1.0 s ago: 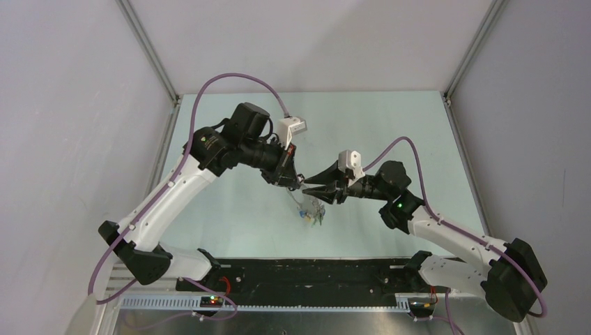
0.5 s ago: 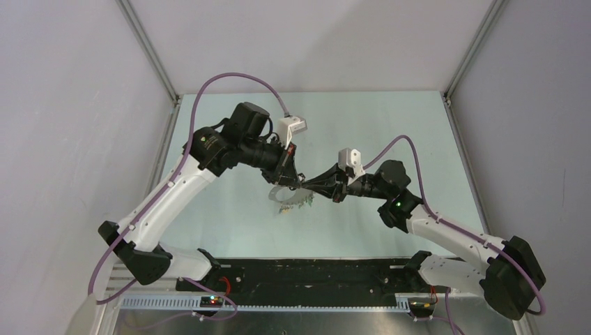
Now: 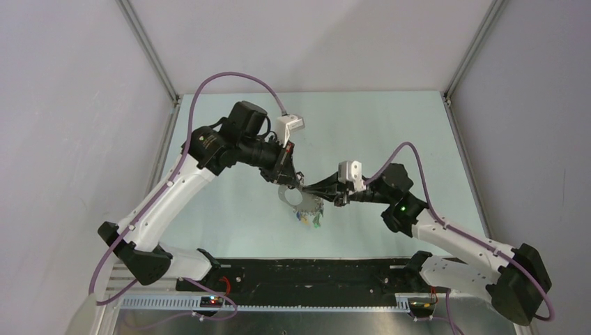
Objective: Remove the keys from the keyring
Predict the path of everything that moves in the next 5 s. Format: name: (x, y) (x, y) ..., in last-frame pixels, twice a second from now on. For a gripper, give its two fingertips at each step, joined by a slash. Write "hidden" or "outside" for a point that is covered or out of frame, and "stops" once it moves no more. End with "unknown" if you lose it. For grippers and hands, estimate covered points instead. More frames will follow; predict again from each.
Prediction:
large metal keyring with tagged keys: (301, 199) (293, 201) (297, 196) (301, 200) (297, 196) (303, 200) (300, 196) (293, 188) (292, 194) (292, 199) (296, 192)
robot's right gripper: (302, 189)/(302, 189) (301, 200)/(302, 190) (302, 191)/(303, 183) (298, 187)/(298, 181) (297, 178)/(297, 178) (295, 196)/(295, 196) (301, 198)/(302, 188) (300, 184)/(303, 174) (292, 181)/(294, 172) (294, 176)/(294, 176) (298, 179)/(298, 179)

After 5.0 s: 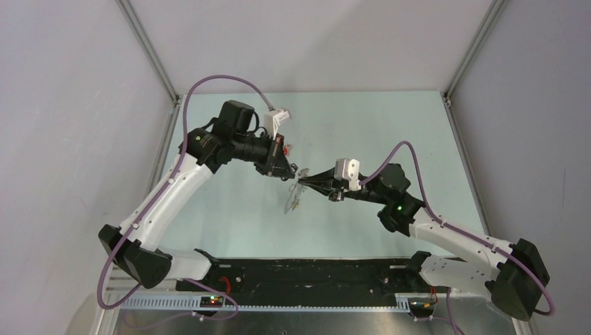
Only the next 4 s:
large metal keyring with tagged keys: (296, 192) (326, 176) (353, 160) (356, 151) (365, 129) (376, 126) (382, 125) stops
key with black tag: (293, 169) (283, 165) (282, 158) (275, 152) stops
robot's left gripper: (294, 175)/(294, 175) (287, 164)/(287, 164) (284, 155)/(286, 155) (262, 146)/(285, 143) (234, 138)/(260, 138) (225, 145)/(252, 145) (205, 149)/(233, 143) (182, 153)/(210, 140) (181, 154)/(210, 141)
robot's right gripper: (298, 179)/(298, 179) (327, 161)/(327, 161) (363, 137)/(363, 137) (368, 133)/(368, 133) (377, 111)/(377, 111) (397, 92)/(411, 93) (423, 101)/(450, 112) (446, 138)/(469, 157) (446, 137)/(468, 156)

